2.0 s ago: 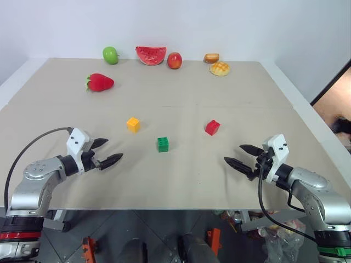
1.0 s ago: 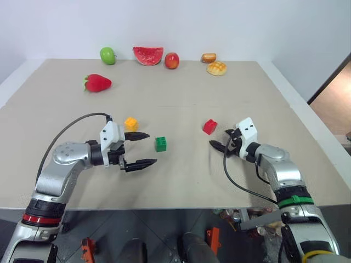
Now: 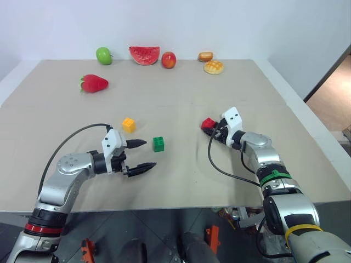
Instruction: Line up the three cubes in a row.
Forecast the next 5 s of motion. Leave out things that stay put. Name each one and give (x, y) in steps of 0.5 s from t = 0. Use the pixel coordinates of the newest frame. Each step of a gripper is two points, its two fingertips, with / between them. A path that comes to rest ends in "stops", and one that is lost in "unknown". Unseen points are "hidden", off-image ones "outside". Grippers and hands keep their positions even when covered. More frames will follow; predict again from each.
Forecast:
red toy block: (208, 125) (212, 155) (205, 158) (200, 161) (195, 162) (196, 161) (199, 161) stops
green toy block: (159, 144) (157, 144) (156, 144) (156, 144) (155, 143) (156, 143) (159, 143) (159, 143) (160, 143) (160, 145) (165, 152)
left gripper: (147, 142)/(156, 163) (135, 138)/(145, 158) (133, 143)/(141, 164) (132, 146)/(140, 167) (131, 148)/(139, 170) (133, 147)/(141, 168) (135, 146)/(144, 164) (144, 141)/(153, 158) (155, 134)/(163, 151) (160, 139)/(165, 149) (167, 146)/(170, 156)
right gripper: (213, 122)/(201, 128) (215, 152)/(208, 162) (207, 154)/(201, 165) (200, 155)/(196, 168) (195, 155)/(192, 170) (197, 150)/(197, 169) (209, 140)/(211, 162) (198, 141)/(195, 162) (196, 142)/(191, 164) (199, 147)/(193, 169) (216, 152)/(209, 173)

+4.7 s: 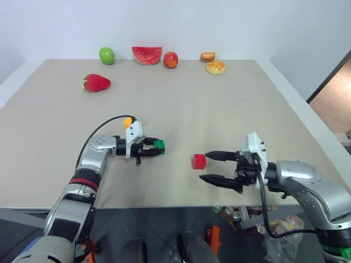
green toy block: (159, 147) (168, 156) (174, 161) stops
yellow toy block: (131, 124) (131, 124) (131, 124) (130, 124) (131, 124) (133, 124) (134, 124) (136, 136) (145, 154) (153, 160) (149, 158)
left gripper: (161, 141)/(165, 150) (171, 149)/(173, 160) (177, 153)/(179, 165) (163, 151)/(164, 169) (130, 143)/(138, 157) (119, 130)/(133, 139) (126, 123)/(139, 130) (132, 133)/(141, 141) (143, 150)/(148, 160) (151, 156)/(155, 167) (147, 153)/(150, 165)
right gripper: (205, 155)/(199, 176) (223, 150)/(216, 170) (233, 145)/(225, 165) (230, 142)/(222, 162) (213, 128)/(204, 147) (202, 121)/(192, 139) (204, 122)/(194, 140) (209, 131)/(200, 150) (212, 139)/(204, 158) stops

